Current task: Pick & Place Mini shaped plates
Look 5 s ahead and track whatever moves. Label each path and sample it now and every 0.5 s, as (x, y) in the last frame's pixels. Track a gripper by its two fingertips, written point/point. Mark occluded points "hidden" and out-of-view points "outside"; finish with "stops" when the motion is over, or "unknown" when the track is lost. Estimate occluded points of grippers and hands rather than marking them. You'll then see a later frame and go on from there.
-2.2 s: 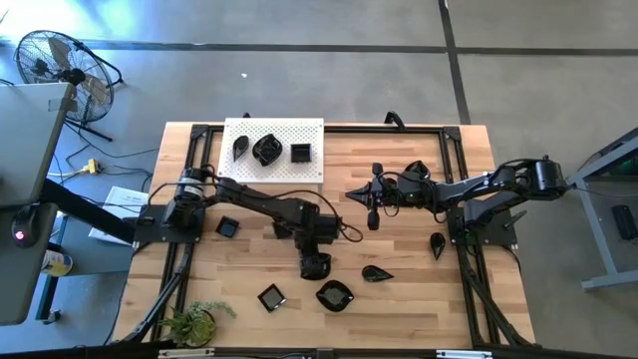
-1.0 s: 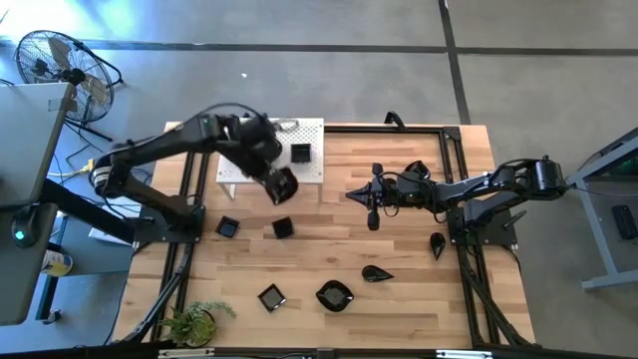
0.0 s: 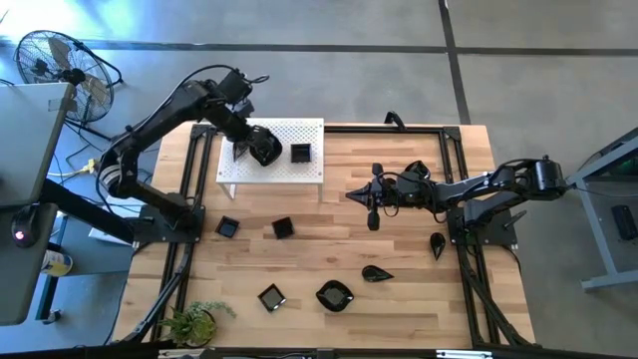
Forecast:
robot's left gripper: (253, 144)/(253, 144) (256, 144)/(256, 144) (252, 144)/(255, 145) (250, 140)/(252, 141) (276, 137)/(276, 137) (321, 172)/(321, 172) (312, 203)/(312, 203) (291, 231)/(291, 231) (277, 233)/(277, 240) (277, 229)/(275, 235) (277, 231)/(277, 231)
robot's right gripper: (346, 195)/(346, 195) (346, 195)/(346, 195) (346, 195)/(346, 195) (346, 195)/(346, 195) (346, 195)/(346, 195) (346, 195)/(346, 195) (344, 194)/(344, 194) (347, 219)/(347, 219) (349, 219)/(349, 219) stops

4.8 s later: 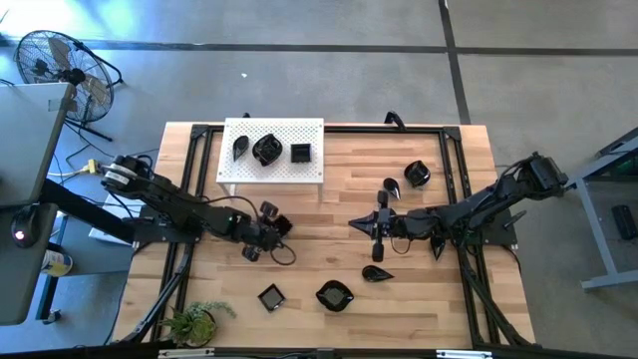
black square mini plate: (281, 225) (287, 226) (296, 199) (300, 174) (300, 162) (301, 151) stops
robot's left gripper: (277, 229)/(276, 232) (281, 231)/(281, 231) (292, 214)/(292, 214) (300, 161)/(300, 161) (299, 155)/(299, 155) (299, 151)/(300, 157) (306, 169)/(306, 169) (295, 179)/(295, 179) (276, 186)/(276, 186) stops
robot's right gripper: (349, 224)/(349, 224) (349, 224)/(349, 224) (348, 229)/(348, 229) (349, 233)/(349, 233) (349, 233)/(349, 233) (349, 233)/(349, 233) (349, 238)/(349, 238) (348, 223)/(348, 223) (386, 200)/(390, 197) (397, 198)/(401, 197) (397, 197)/(397, 197)

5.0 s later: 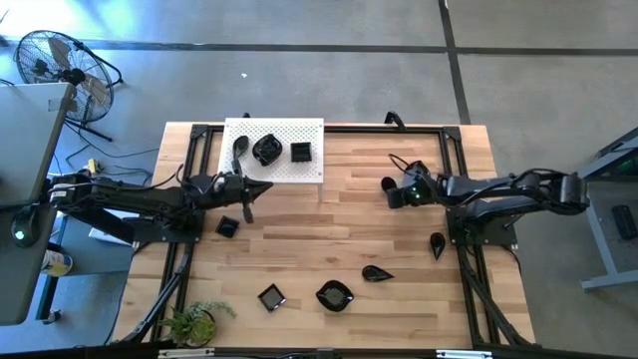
black teardrop mini plate: (390, 186) (378, 177) (368, 173) (351, 168) (317, 170) (299, 179) (299, 179) (295, 181) (271, 163) (245, 148) (239, 145)
robot's left gripper: (273, 184)/(273, 184) (275, 192)/(275, 192) (278, 190)/(278, 190) (278, 185)/(278, 185) (288, 183)/(291, 189) (291, 178)/(294, 185) (291, 177)/(294, 181) (292, 177)/(292, 178) (272, 160)/(272, 160) (233, 136)/(233, 136) (228, 142)/(228, 142)
robot's right gripper: (397, 197)/(397, 197) (384, 185)/(384, 185) (376, 178)/(376, 178) (361, 174)/(361, 174) (322, 170)/(322, 170) (311, 178)/(311, 178) (310, 178)/(310, 178) (308, 180)/(310, 178) (305, 192)/(310, 185) (309, 196)/(310, 195) (304, 207)/(304, 207)

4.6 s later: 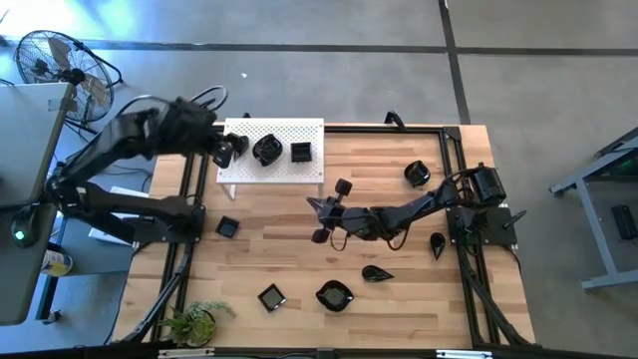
robot's left gripper: (230, 138)/(230, 138) (224, 143)/(224, 143) (227, 148)/(227, 148) (236, 145)/(236, 145) (242, 133)/(242, 133) (237, 132)/(237, 132) (235, 140)/(235, 140) (233, 145)/(233, 145) (231, 143)/(231, 143) (227, 138)/(227, 138) (225, 142)/(225, 142)
robot's right gripper: (308, 199)/(308, 198) (304, 208)/(304, 208) (303, 211)/(303, 211) (302, 213)/(302, 213) (300, 212)/(300, 212) (301, 218)/(301, 218) (300, 223)/(300, 223) stops

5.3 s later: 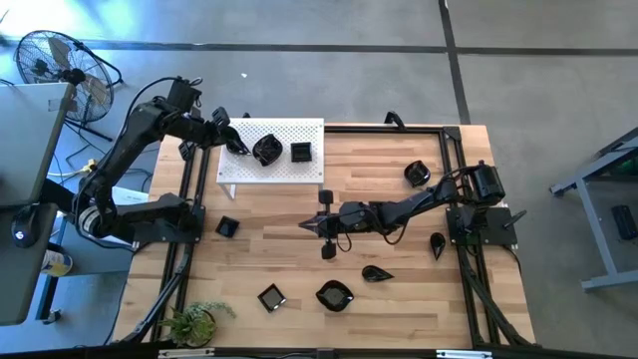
robot's left gripper: (226, 141)/(226, 141) (226, 141)/(226, 141) (226, 142)/(227, 141) (226, 144)/(229, 142) (214, 132)/(214, 132) (210, 136)/(210, 136) (220, 135)/(220, 135) (226, 139)/(226, 139) (234, 140)/(234, 140) (231, 148)/(231, 148) (236, 143)/(236, 143)

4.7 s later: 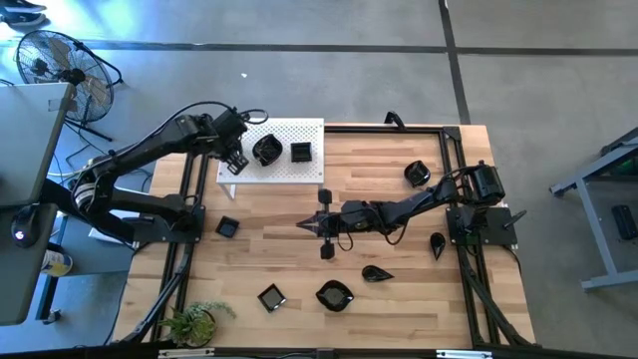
robot's left gripper: (228, 147)/(228, 147) (229, 141)/(229, 141) (222, 138)/(222, 138) (224, 136)/(224, 136) (231, 137)/(231, 137) (217, 136)/(217, 136) (222, 138)/(222, 138) (227, 137)/(227, 137) (225, 128)/(225, 128) (264, 147)/(264, 147) (272, 172)/(272, 172)
robot's right gripper: (297, 225)/(297, 225) (297, 225)/(297, 225) (297, 225)/(297, 225) (297, 225)/(297, 225) (297, 225)/(297, 225) (297, 225)/(297, 225) (297, 225)/(297, 225) (297, 225)/(297, 225) (298, 223)/(298, 223) (305, 212)/(305, 212) (350, 220)/(350, 219)

